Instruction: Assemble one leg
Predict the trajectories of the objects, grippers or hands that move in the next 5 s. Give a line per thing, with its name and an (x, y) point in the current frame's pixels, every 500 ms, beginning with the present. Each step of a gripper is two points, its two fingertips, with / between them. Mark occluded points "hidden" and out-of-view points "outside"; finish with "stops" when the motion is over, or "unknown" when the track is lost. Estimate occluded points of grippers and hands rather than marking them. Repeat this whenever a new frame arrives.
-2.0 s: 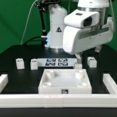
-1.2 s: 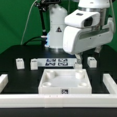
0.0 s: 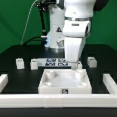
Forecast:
white square tabletop: (65, 82) (65, 82) (65, 82) (65, 82) (65, 83) (67, 83) (77, 85) (85, 85) stops
gripper: (75, 69)/(77, 61) (71, 73)/(70, 65) (67, 79)/(67, 70) (66, 77)/(67, 72) (67, 75)/(67, 74) (67, 75)/(67, 74) (76, 77)/(76, 76) (83, 78)/(82, 77) (83, 79)/(82, 75) (83, 82)/(81, 73) (83, 82)/(82, 73)

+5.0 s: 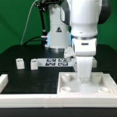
gripper: (83, 82)/(82, 73) (82, 62)/(83, 55) (80, 60)/(84, 54) (78, 59)/(89, 55) (82, 59)/(97, 57) (83, 58)/(98, 57) (83, 56)/(98, 56) (84, 56)/(99, 54) (86, 57)/(100, 57) (87, 61)/(100, 60) (86, 62)/(99, 61)

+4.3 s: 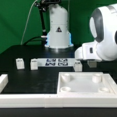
white table leg with tags: (92, 62) (92, 62) (92, 62) (93, 61) (93, 58) (94, 55) (95, 52) (97, 53) (101, 55) (102, 56) (104, 61)
gripper: (87, 59)/(101, 59) (86, 62)/(99, 61) (90, 62)/(96, 61) (90, 62)/(96, 61) (89, 51)/(96, 51) (91, 54)/(98, 54) (91, 48)/(98, 47) (93, 52)/(100, 51) (97, 52)/(105, 51) (97, 53)/(105, 52) (97, 57)/(105, 55)

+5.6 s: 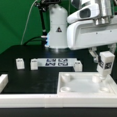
white table leg with tags: (106, 65) (105, 70) (106, 75) (106, 78) (105, 78) (103, 78) (103, 78) (103, 78) (103, 78) (105, 78) (105, 78)
gripper: (100, 62)/(108, 60) (98, 66)/(107, 65) (100, 72)/(108, 70) (100, 76)/(109, 74) (97, 76)/(111, 74) (94, 77)/(114, 73) (93, 72)/(113, 69) (93, 75)/(113, 70) (93, 76)/(113, 71) (99, 74)/(108, 72) (99, 74)/(109, 73)

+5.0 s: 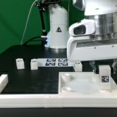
gripper: (99, 74)/(109, 73) (100, 73)/(110, 74) (97, 72)/(114, 76) (95, 73)/outside (98, 75)/outside (97, 76)/(115, 72) (101, 75)/(110, 73) (100, 74)/(110, 75) (99, 74)/(108, 76) (96, 73)/(114, 77) (96, 76)/outside

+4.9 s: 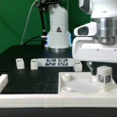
gripper: (96, 75)/outside (94, 76)/(116, 74) (98, 76)/(112, 74) (100, 75)/(111, 75) (100, 75)/(109, 76) (100, 75)/(108, 77) (95, 74)/(115, 78) (95, 75)/outside (92, 77)/(113, 75) (97, 77)/(108, 75) (100, 76)/(110, 77)

